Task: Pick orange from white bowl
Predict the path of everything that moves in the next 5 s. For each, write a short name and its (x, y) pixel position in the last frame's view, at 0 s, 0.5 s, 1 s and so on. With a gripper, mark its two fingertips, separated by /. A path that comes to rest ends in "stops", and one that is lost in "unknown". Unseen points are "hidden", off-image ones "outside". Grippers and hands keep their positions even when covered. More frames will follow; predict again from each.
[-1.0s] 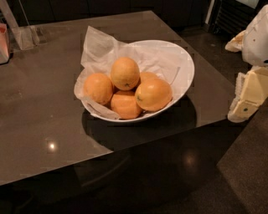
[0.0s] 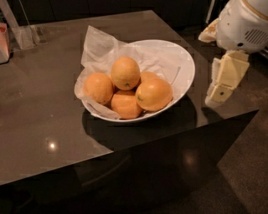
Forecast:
robot gripper: (210, 104)/(200, 39) (186, 94)/(174, 37) (176, 93)/(165, 41) (165, 97)/(155, 49) (147, 98)/(138, 55) (134, 98)/(127, 57) (130, 100)/(124, 60) (127, 101)/(121, 61) (122, 99)/(120, 62) (121, 94)/(121, 64) (121, 92)/(121, 64)

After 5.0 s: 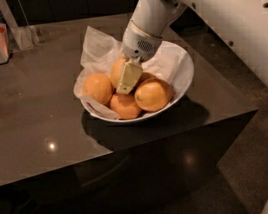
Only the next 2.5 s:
orange: (125, 74) (126, 74) (131, 74) (132, 73) (133, 73) (129, 59)
robot gripper: (121, 92)/(121, 64) (123, 93)/(123, 63) (128, 95)/(128, 61) (129, 95)/(129, 59) (131, 94)/(130, 57) (126, 83)/(124, 44)

